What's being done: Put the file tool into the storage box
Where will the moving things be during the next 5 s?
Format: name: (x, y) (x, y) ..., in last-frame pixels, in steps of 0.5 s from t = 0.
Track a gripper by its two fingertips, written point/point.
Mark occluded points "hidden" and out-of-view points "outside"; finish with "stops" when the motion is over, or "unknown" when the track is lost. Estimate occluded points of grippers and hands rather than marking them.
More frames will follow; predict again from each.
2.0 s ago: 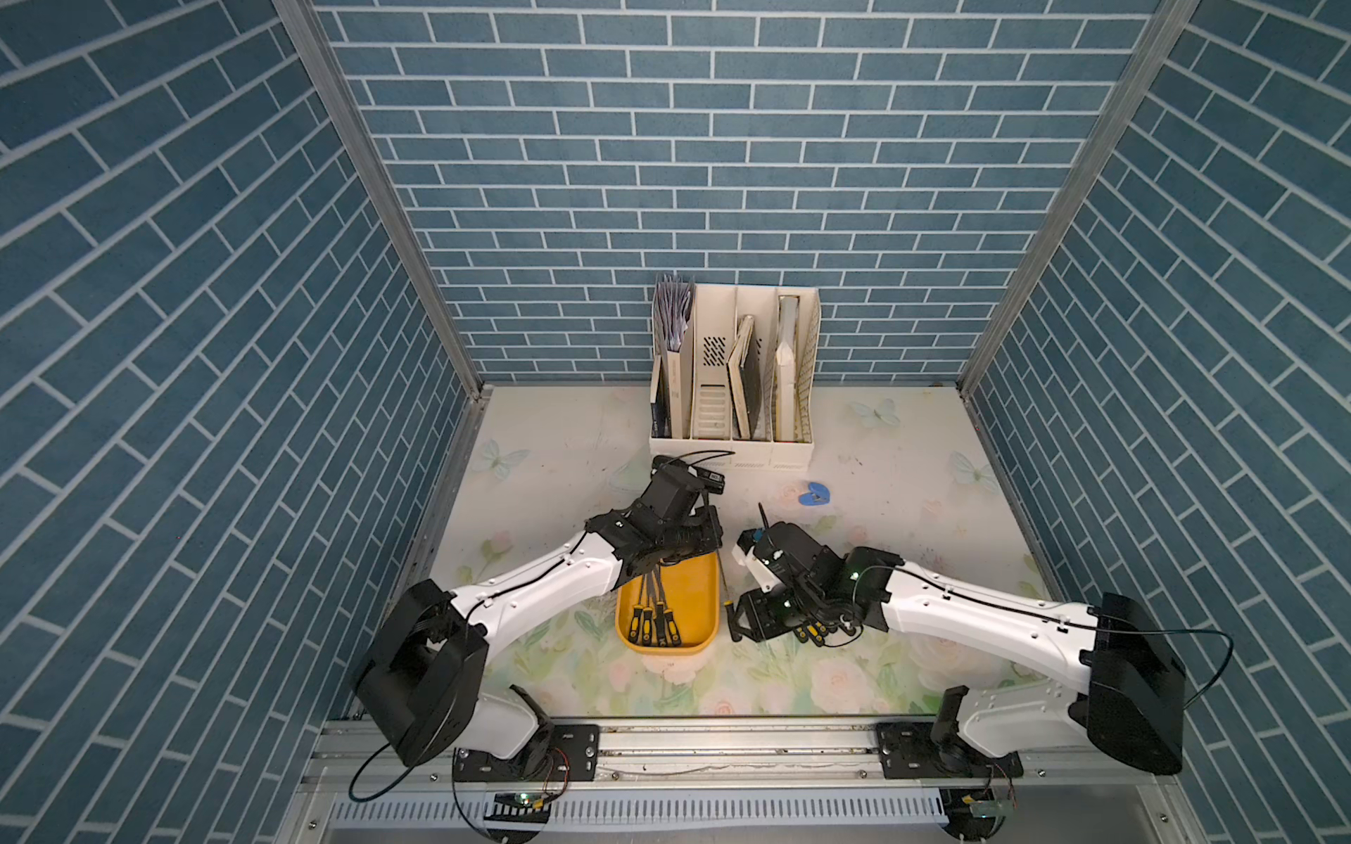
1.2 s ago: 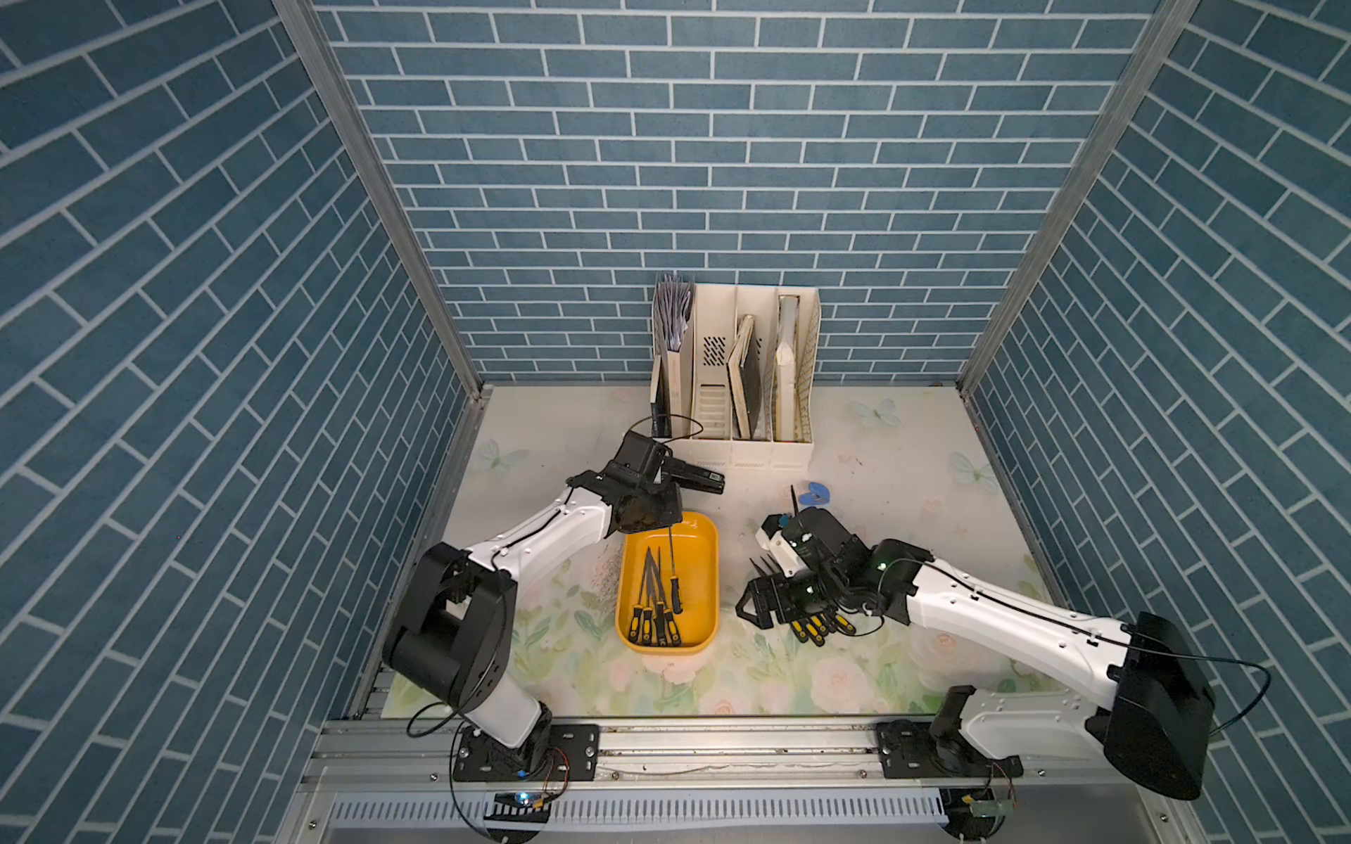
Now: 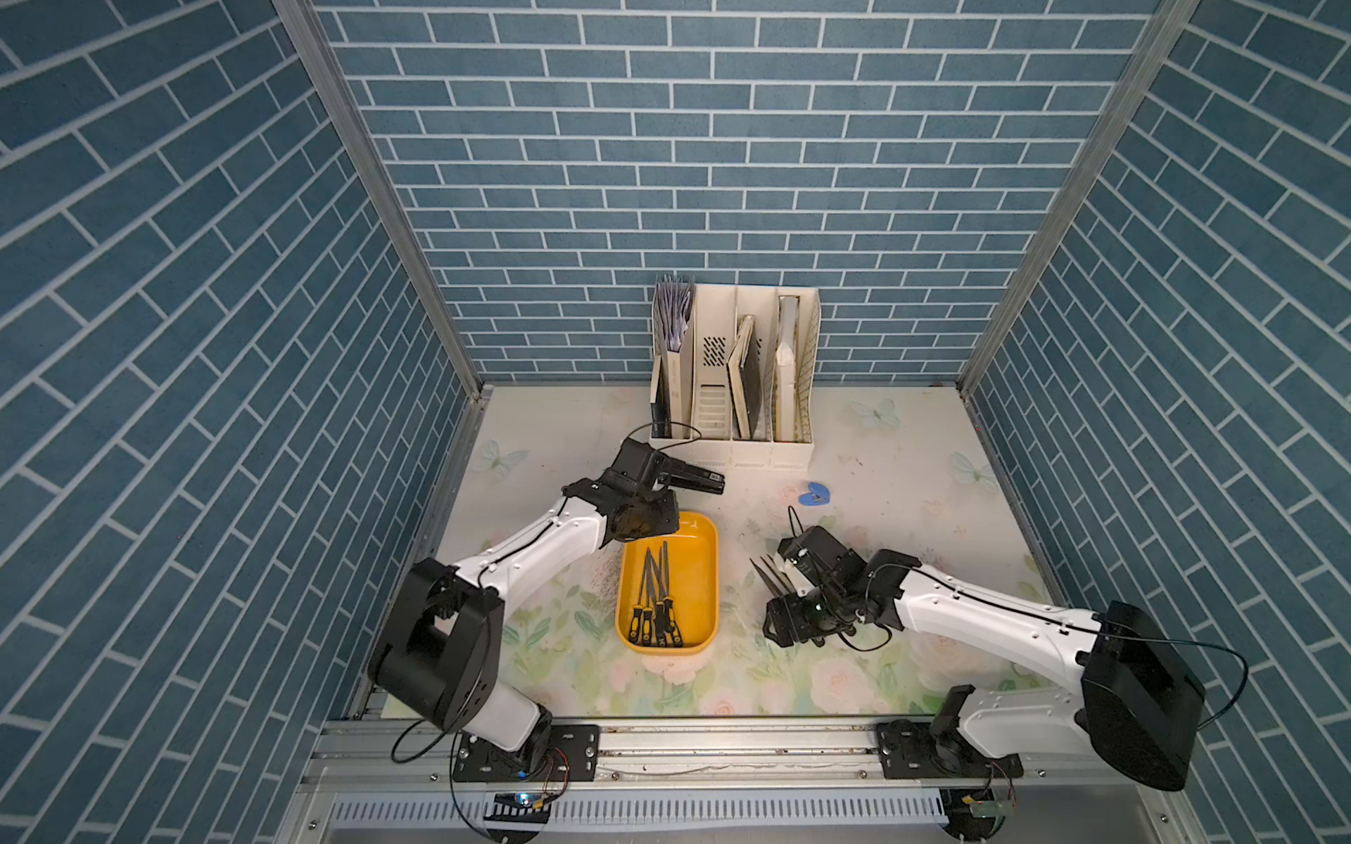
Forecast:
file with black and yellow handle: (779, 601) (779, 601) (779, 601) (777, 599) (766, 592) (741, 583) (727, 588) (677, 551) (646, 573) (642, 590) (641, 592)
left gripper: (661, 536)/(678, 525) (678, 527)/(690, 506) (678, 530)/(690, 509) (681, 532)/(693, 510) (691, 538)/(702, 515) (710, 548)/(720, 526) (715, 549)/(718, 541) (666, 515)/(670, 509) (642, 539)/(649, 534) (641, 554)/(653, 548) (642, 541)/(655, 529)
right gripper: (781, 648)/(764, 631) (787, 650)/(773, 635) (781, 654)/(768, 639) (777, 644)/(771, 636) (778, 641)/(772, 632) (760, 636)/(754, 625) (742, 633)/(730, 609) (735, 617)/(716, 596) (759, 622)/(742, 602) (772, 633)/(755, 617) (785, 642)/(769, 627)

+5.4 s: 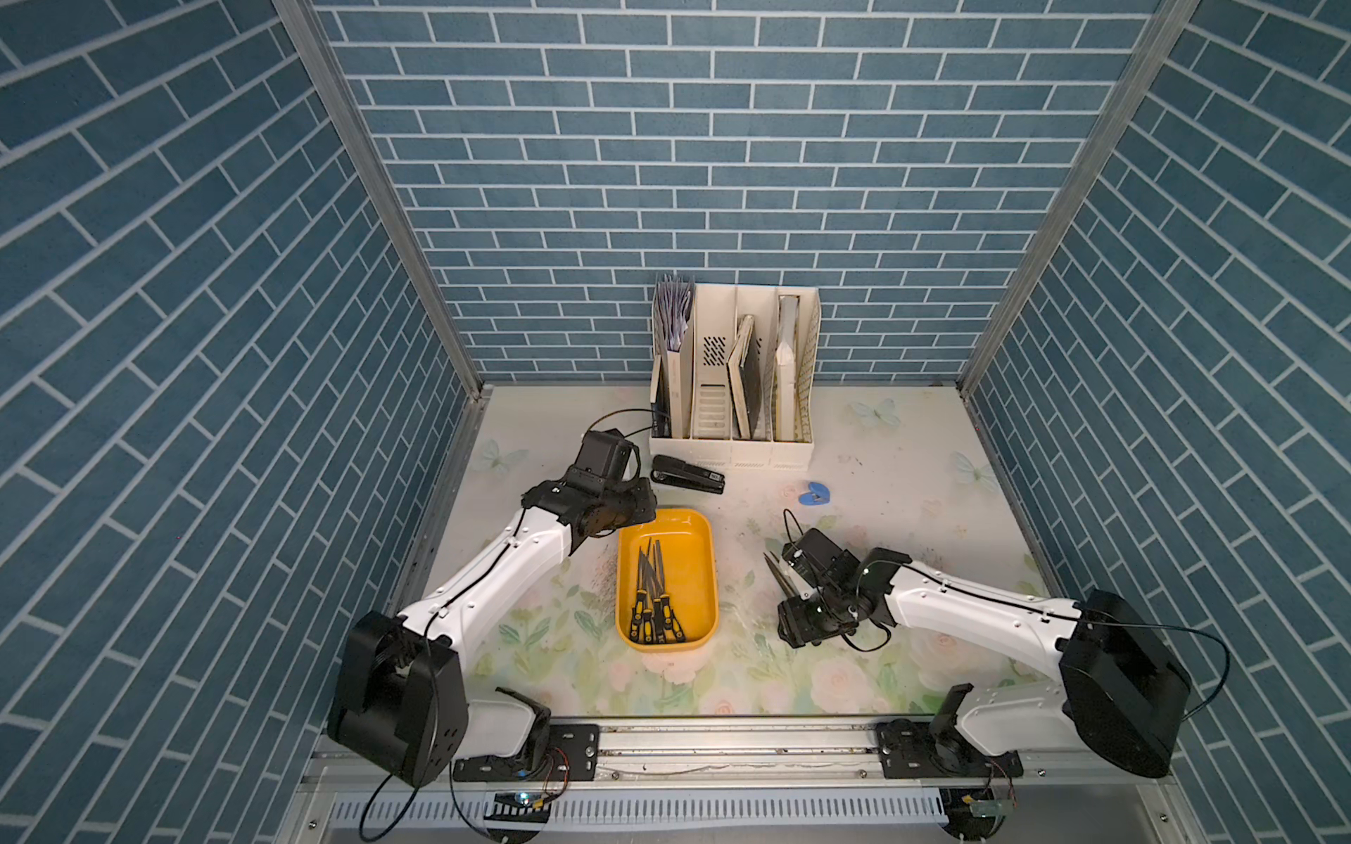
file with black and yellow handle: (792, 601) (792, 601) (788, 605) (768, 593) (743, 584) (731, 587) (712, 587) (686, 563) (681, 578) (676, 587) (672, 587)
left gripper: (642, 525)/(656, 509) (643, 524)/(656, 505) (653, 528)/(666, 507) (681, 543)/(694, 520) (704, 555)/(716, 534) (711, 556)/(717, 546) (699, 554)/(704, 548) (673, 533)/(677, 529) (673, 548)/(678, 544) (671, 556)/(677, 552) (665, 560)/(677, 554)
right gripper: (794, 648)/(779, 633) (800, 651)/(787, 638) (801, 653)/(792, 643) (787, 643)/(780, 634) (762, 632)/(756, 622) (750, 631)/(742, 617) (746, 636)/(733, 613) (771, 625)/(752, 606) (780, 632)/(762, 616) (786, 638)/(769, 623) (795, 642)/(779, 628)

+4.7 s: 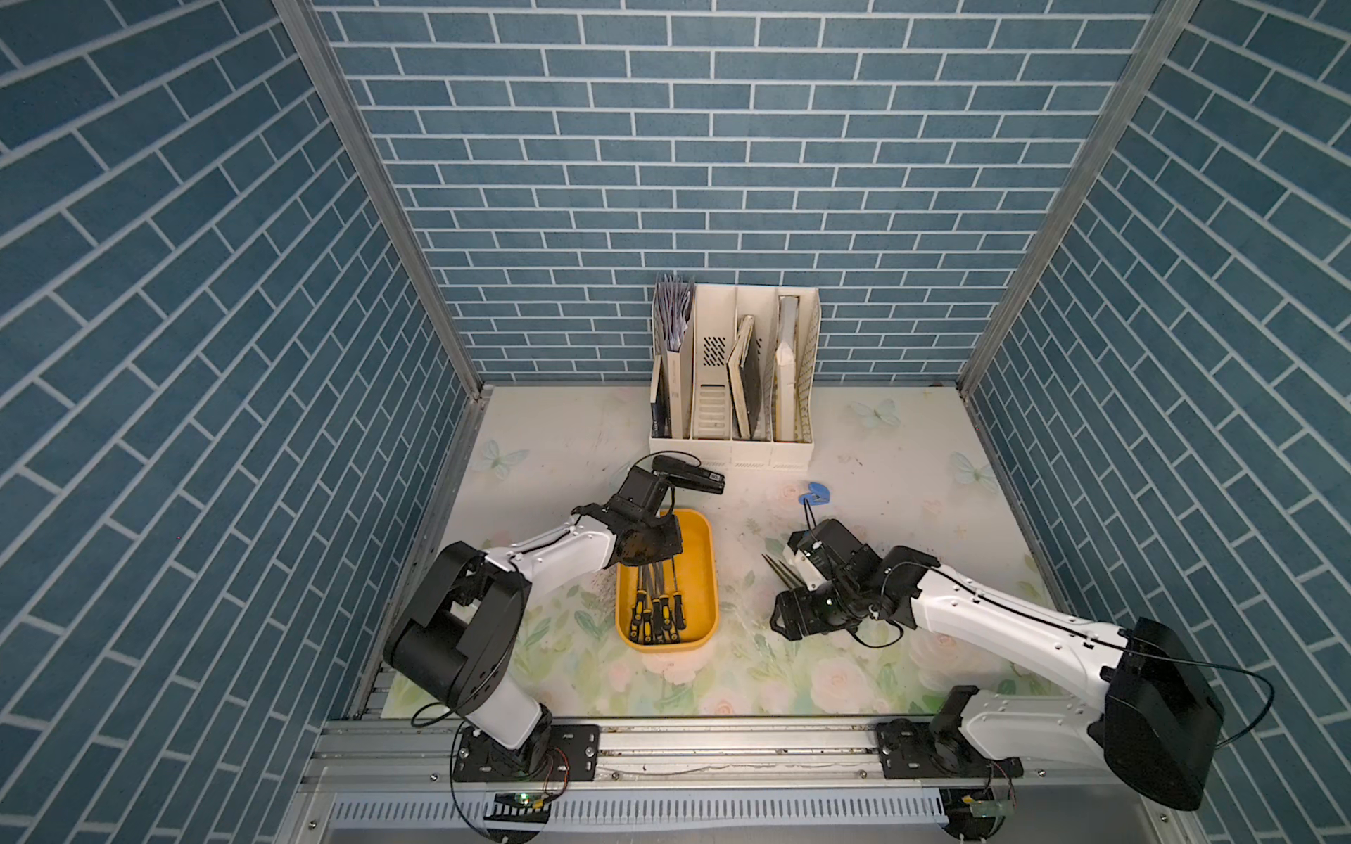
file with black and yellow handle: (798, 595) (798, 595) (798, 595) (798, 595) (796, 595) (764, 587) (733, 579) (716, 576) (675, 566) (684, 584) (688, 589)
left gripper: (669, 557)/(675, 553) (663, 561)/(678, 555) (661, 557)/(678, 549) (663, 546)/(680, 535) (671, 542)/(685, 525) (691, 540)/(705, 519) (704, 546)/(717, 527) (700, 541)/(704, 535) (663, 541)/(668, 535) (674, 557)/(680, 553) (674, 563)/(684, 557)
right gripper: (787, 639)/(770, 625) (800, 644)/(785, 631) (804, 646)/(790, 631) (805, 645)/(795, 635) (807, 642)/(801, 636) (781, 637)/(775, 628) (747, 625)/(740, 613) (741, 624)/(729, 606) (753, 621)/(736, 602) (772, 624)/(755, 607) (790, 631)/(774, 615)

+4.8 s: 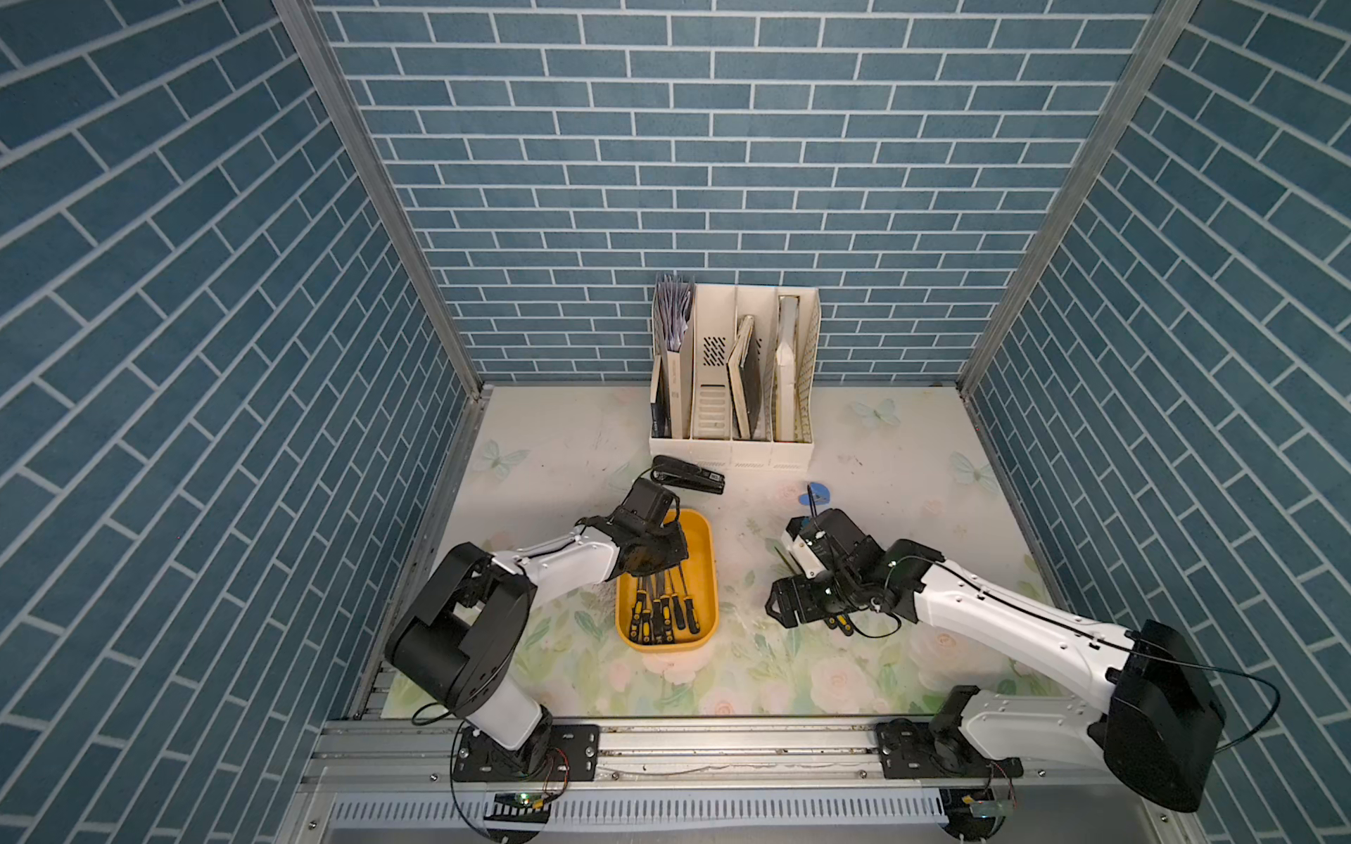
file with black and yellow handle: (806, 587) (806, 587) (806, 587) (799, 585) (767, 579) (740, 582) (720, 585) (687, 560) (674, 570) (673, 587) (678, 595)
left gripper: (678, 561)/(684, 557) (669, 565)/(684, 557) (669, 556)/(684, 543) (674, 548)/(687, 532) (699, 548)/(711, 527) (715, 546)/(723, 532) (703, 543)/(707, 537) (672, 522)/(676, 515) (665, 530)/(671, 525) (666, 545)/(673, 541) (667, 554)/(678, 546)
right gripper: (783, 627)/(766, 610) (800, 637)/(786, 623) (806, 639)/(795, 628) (805, 633)/(797, 626) (784, 631)/(777, 623) (759, 632)/(752, 621) (748, 632)/(735, 615) (759, 618)/(740, 597) (771, 616)/(752, 596) (796, 617)/(779, 599) (819, 627)/(807, 615)

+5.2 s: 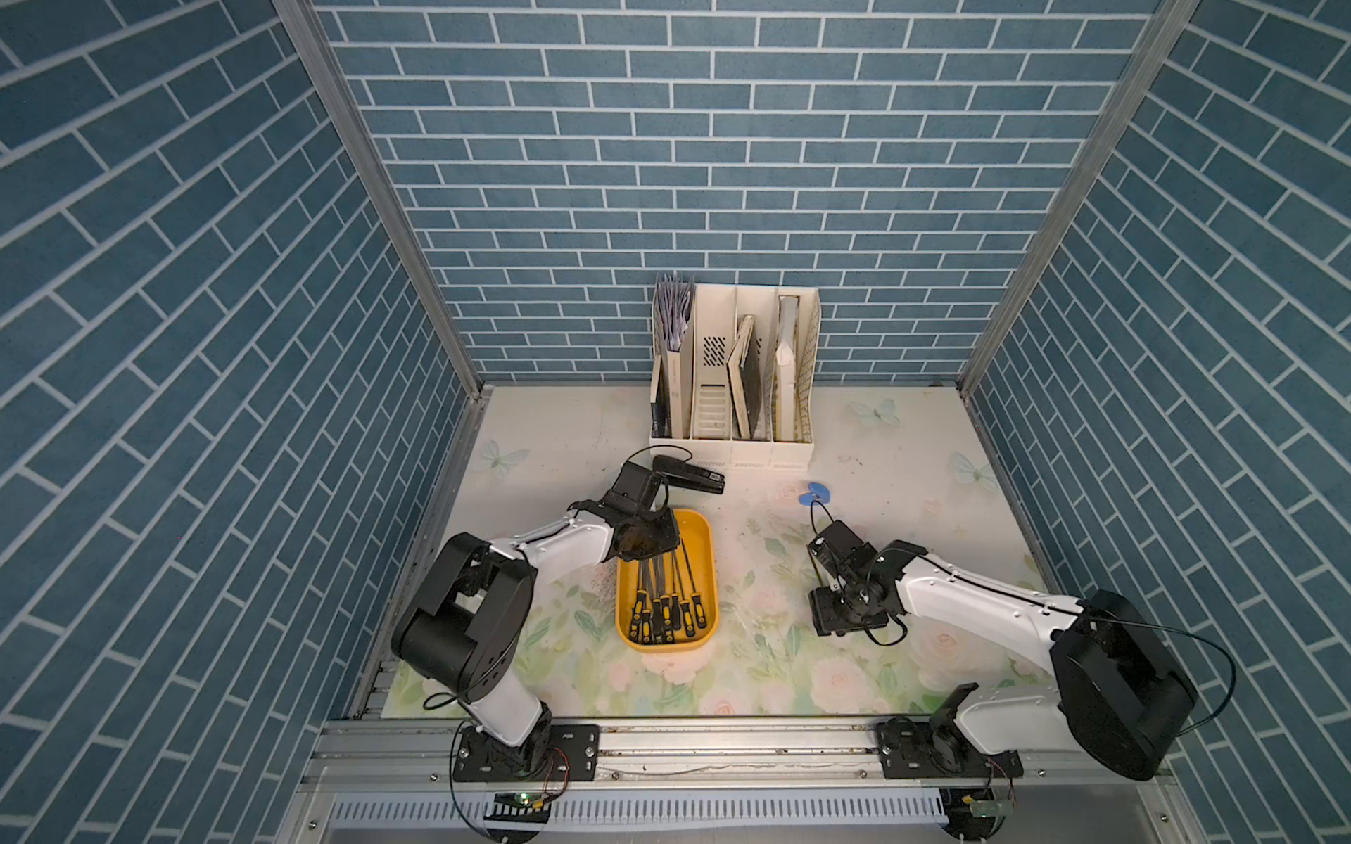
file with black and yellow handle: (825, 593) (825, 593) (793, 578) (754, 572) (741, 578) (718, 574) (687, 562) (689, 576) stops
left gripper: (665, 555)/(680, 544) (674, 523)/(687, 503) (705, 523)/(717, 502) (730, 538)/(741, 517) (731, 542)/(735, 534) (712, 540)/(716, 534) (678, 533)/(684, 527) (681, 550)/(687, 546) (685, 554)/(692, 550) (677, 556)/(692, 544) (666, 510)/(676, 481)
right gripper: (825, 635)/(815, 627) (829, 635)/(822, 629) (809, 631)/(802, 624) (773, 627)/(766, 618) (755, 623)/(746, 606) (750, 627)/(735, 603) (756, 622)/(737, 601) (756, 623)/(737, 602) (756, 624)/(737, 603) (756, 624)/(737, 602) (770, 606)/(753, 581)

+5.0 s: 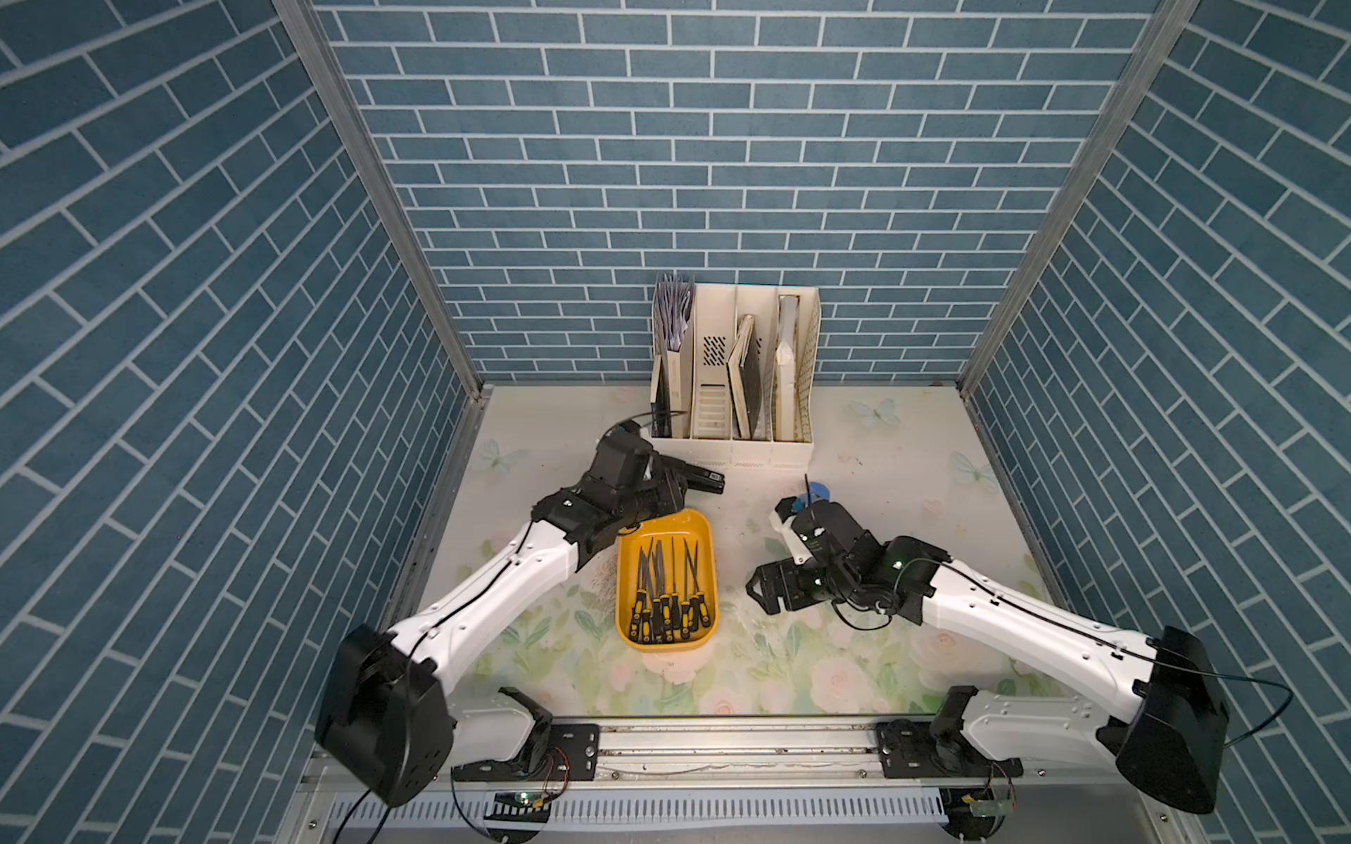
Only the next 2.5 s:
left gripper: (673, 513)/(686, 485) (564, 466)/(536, 422) (559, 531)/(540, 491) (575, 538)/(562, 498) stops
right gripper: (764, 612)/(745, 589) (857, 521)/(865, 481) (884, 532)/(894, 496) stops

